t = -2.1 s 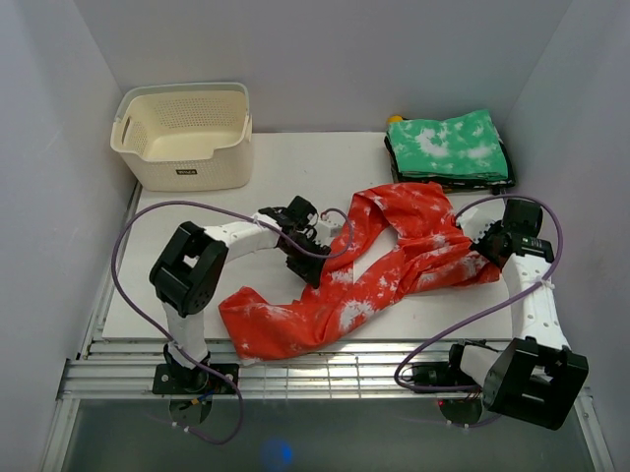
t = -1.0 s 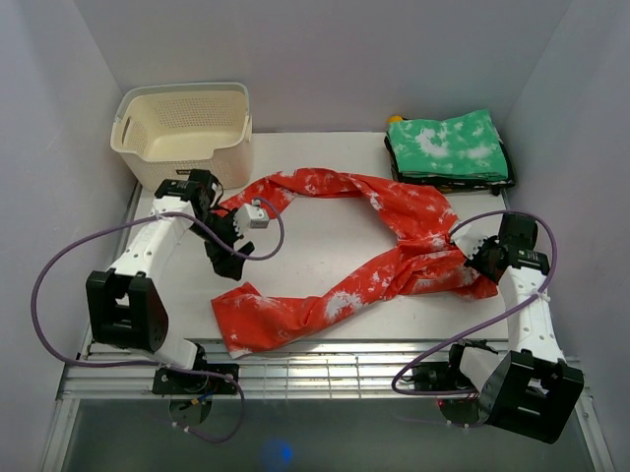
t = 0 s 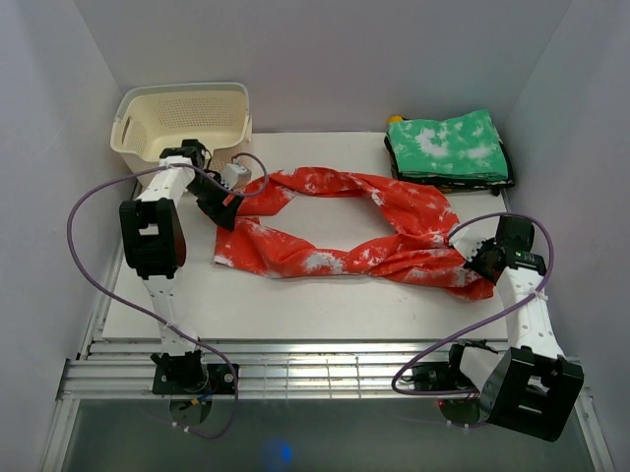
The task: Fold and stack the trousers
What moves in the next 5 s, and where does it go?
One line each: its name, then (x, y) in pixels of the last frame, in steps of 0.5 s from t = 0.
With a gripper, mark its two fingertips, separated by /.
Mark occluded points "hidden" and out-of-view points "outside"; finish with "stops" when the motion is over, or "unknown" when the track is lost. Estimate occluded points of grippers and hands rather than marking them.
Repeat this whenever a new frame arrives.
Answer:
red tie-dye trousers: (369, 236) (371, 233) (373, 229) (373, 227) (367, 232) (368, 234) (368, 234) (368, 234) (368, 234) (353, 241) (348, 247)
robot's left gripper: (221, 216)/(234, 230) (212, 245)/(222, 271) (219, 243)/(223, 252) (203, 215)/(203, 215) (215, 222)/(216, 223) (181, 208)/(198, 219) (207, 266)/(224, 266) (219, 262)/(229, 259) (223, 260)/(223, 260) (163, 252)/(163, 252) (143, 239)/(161, 243)
robot's right gripper: (495, 270)/(495, 270) (493, 272)/(493, 272) (496, 263)/(496, 263) (501, 249)/(501, 249) (503, 252)/(503, 252) (504, 254)/(504, 254) (503, 257)/(503, 257) (504, 258)/(504, 258) (505, 259)/(505, 259) (523, 261)/(523, 261) (499, 301)/(502, 276)

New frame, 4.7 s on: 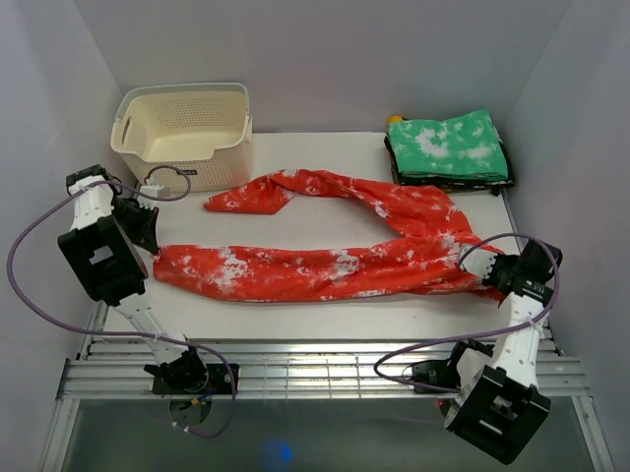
red tie-dye trousers: (345, 246) (350, 248) (355, 249) (359, 242) (361, 237) (352, 265) (348, 271) (348, 271) (348, 272) (348, 276) (351, 293)
robot's left gripper: (157, 252)/(157, 252) (138, 232)/(158, 236) (144, 261)/(166, 262) (135, 267)/(158, 263) (155, 267)/(159, 265) (128, 251)/(128, 251) (107, 285)/(130, 283) (173, 206)/(194, 213) (188, 204)/(207, 202) (180, 206)/(203, 205) (180, 209)/(202, 208)
robot's right gripper: (517, 268)/(517, 268) (503, 297)/(509, 269) (513, 269)/(527, 252) (494, 283)/(519, 275) (499, 277)/(499, 277) (512, 253)/(512, 253) (499, 305)/(517, 286) (470, 247)/(492, 239) (377, 200)/(394, 180) (342, 196)/(349, 187) (353, 205)/(353, 205)

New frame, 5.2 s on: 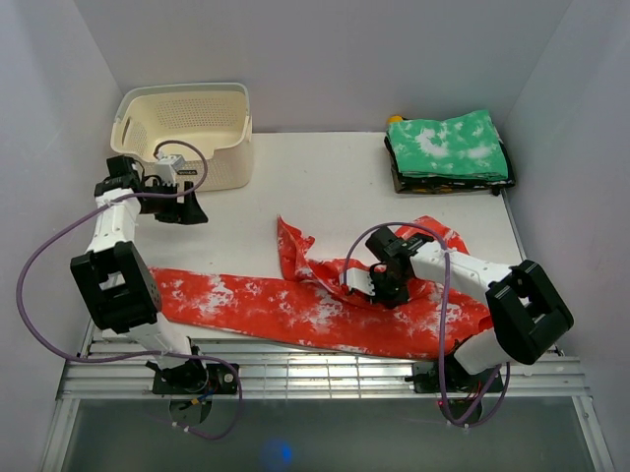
red tie-dye trousers: (352, 301) (352, 301) (353, 299) (356, 290) (356, 293) (356, 293) (353, 289) (351, 286) (348, 283) (341, 274) (319, 280)
robot's left gripper: (188, 216)/(208, 219) (253, 187)/(256, 213) (284, 230)/(282, 234) (231, 183)/(231, 183) (214, 252)/(223, 276) (190, 253)/(213, 261) (196, 256)/(203, 257) (181, 238)/(181, 238) (176, 238)/(176, 238) (173, 238)/(173, 238) (165, 243)/(165, 243)
robot's right gripper: (389, 306)/(389, 305) (389, 305)/(389, 305) (389, 305)/(389, 305) (381, 226)/(381, 226) (362, 288)/(362, 288) (362, 292)/(362, 285) (392, 242)/(410, 218) (466, 243)/(490, 239) (447, 249)/(451, 250) (415, 231)/(416, 230) (396, 297)/(403, 281)

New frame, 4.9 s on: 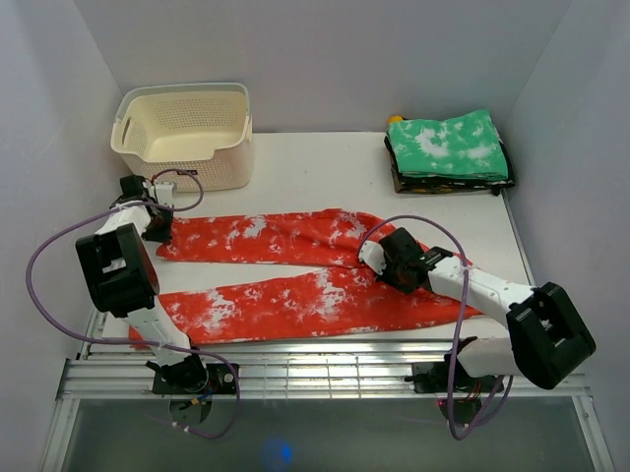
red tie-dye trousers: (319, 280) (319, 280) (319, 280) (320, 279) (323, 277) (335, 273) (340, 270) stops
robot's left gripper: (167, 241)/(167, 241) (161, 248)/(161, 248) (159, 249)/(159, 249) (158, 249)/(158, 249) (152, 251)/(152, 251) (150, 242)/(150, 242) (142, 234)/(168, 232) (118, 315)/(143, 309) (130, 316)/(130, 316) (117, 288)/(141, 288) (151, 255)/(175, 258)
robot's right gripper: (401, 284)/(403, 279) (381, 273)/(392, 248) (409, 233)/(425, 223) (401, 257)/(413, 252) (433, 234)/(434, 234) (469, 217)/(470, 217) (473, 207)/(502, 204) (472, 281)/(497, 276) (472, 294)/(495, 292) (485, 265)/(499, 263) (465, 284)/(467, 283)

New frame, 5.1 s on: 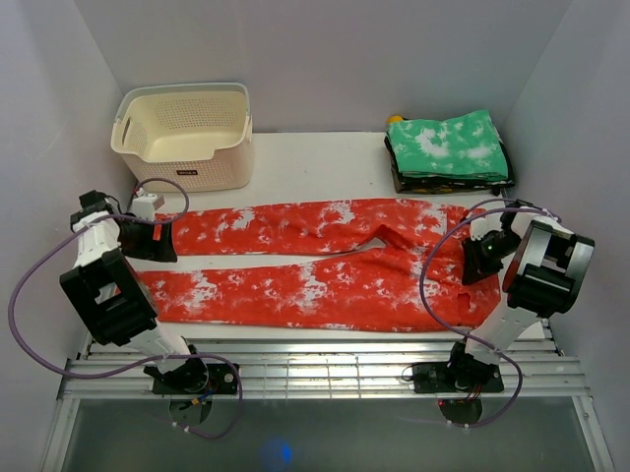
red tie-dye trousers: (340, 267) (351, 271) (351, 271) (351, 271) (352, 270) (352, 270) (357, 274) stops
robot's left gripper: (151, 255)/(175, 259) (157, 263)/(182, 266) (157, 261)/(182, 260) (158, 255)/(184, 254) (158, 256)/(184, 255) (158, 255)/(184, 255) (155, 248)/(180, 248) (167, 231)/(184, 230) (164, 241)/(164, 241) (153, 230)/(167, 228) (182, 246)/(192, 244)
robot's right gripper: (465, 284)/(467, 283) (491, 261)/(499, 260) (499, 268)/(510, 268) (498, 271)/(504, 271) (499, 270)/(499, 270) (511, 256)/(511, 256) (511, 280)/(513, 279) (492, 242)/(493, 242) (475, 256)/(475, 256) (463, 244)/(472, 242) (454, 261)/(457, 260)

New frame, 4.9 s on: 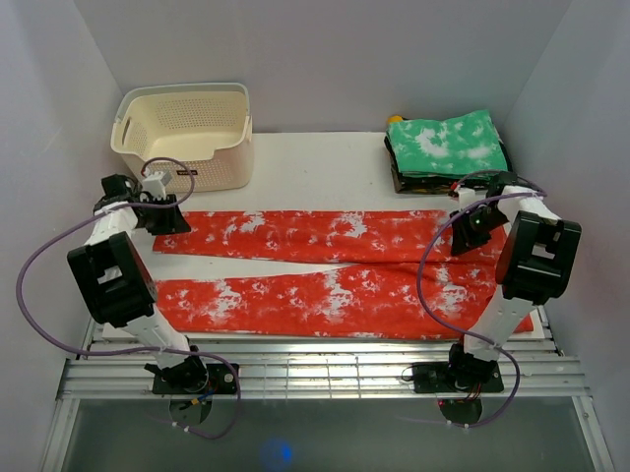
red tie-dye trousers: (357, 276) (359, 280) (359, 283) (359, 284) (359, 288) (359, 289) (359, 289) (359, 288) (361, 281) (364, 282) (359, 302)
robot's left gripper: (180, 229)/(190, 228) (171, 255)/(178, 255) (172, 221)/(181, 222) (185, 254)/(188, 254) (146, 205)/(170, 216) (162, 205)/(177, 220) (168, 211)/(177, 228) (175, 232)/(176, 232) (174, 215)/(174, 215) (146, 255)/(146, 255) (149, 318)/(149, 318)
robot's right gripper: (453, 254)/(457, 253) (458, 266)/(459, 266) (463, 239)/(466, 237) (450, 257)/(451, 256) (456, 247)/(467, 234) (480, 237)/(490, 225) (484, 245)/(491, 236) (493, 240)/(493, 240) (503, 220)/(503, 220) (524, 270)/(524, 270) (504, 345)/(504, 345)

